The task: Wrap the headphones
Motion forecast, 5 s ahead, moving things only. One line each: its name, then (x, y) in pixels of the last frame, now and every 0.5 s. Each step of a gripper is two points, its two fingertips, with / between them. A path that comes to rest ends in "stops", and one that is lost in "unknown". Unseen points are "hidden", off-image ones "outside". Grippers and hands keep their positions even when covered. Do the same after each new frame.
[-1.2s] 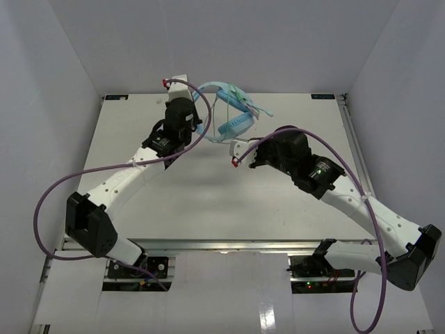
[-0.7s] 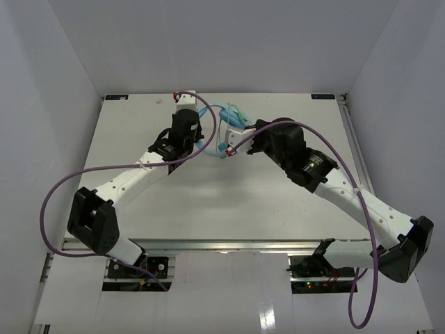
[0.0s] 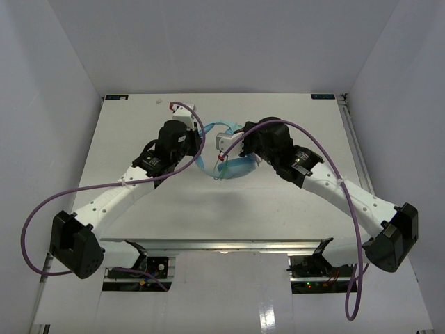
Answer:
light blue headphones with green cable: (226, 150) (225, 162) (224, 174) (225, 178) (226, 179) (225, 166) (224, 151) (222, 149) stops
robot's left gripper: (197, 139)/(201, 139) (198, 150)/(202, 151) (196, 161)/(199, 162) (198, 165)/(202, 166) (199, 169)/(203, 170) (198, 159)/(201, 159) (197, 145)/(200, 145) (195, 144)/(198, 144) (193, 146)/(197, 146) (192, 147)/(195, 146) (191, 145)/(200, 145)
robot's right gripper: (246, 124)/(246, 123) (244, 132)/(244, 131) (243, 146)/(242, 139) (243, 149)/(241, 139) (246, 152)/(244, 138) (257, 140)/(259, 120) (272, 143)/(282, 122) (274, 156)/(285, 136) (273, 160)/(283, 141) stops

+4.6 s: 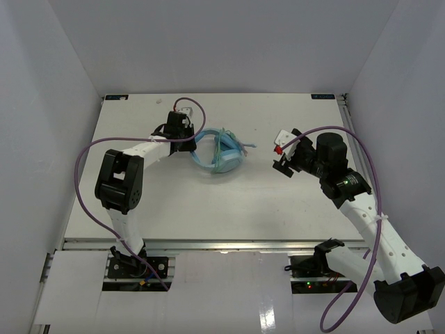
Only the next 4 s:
robot's left gripper: (192, 146)/(196, 146) (190, 145)/(201, 144) (185, 148)/(201, 146) (190, 148)/(207, 148) (193, 143)/(209, 143) (190, 130)/(208, 131) (160, 124)/(182, 130) (144, 143)/(167, 149) (146, 151)/(169, 155)
robot's right gripper: (273, 160)/(285, 140) (274, 159)/(285, 140) (274, 159)/(285, 140) (274, 159)/(285, 140) (274, 159)/(285, 140) (274, 161)/(287, 139) (279, 153)/(297, 135) (294, 150)/(317, 139) (307, 149)/(333, 142)

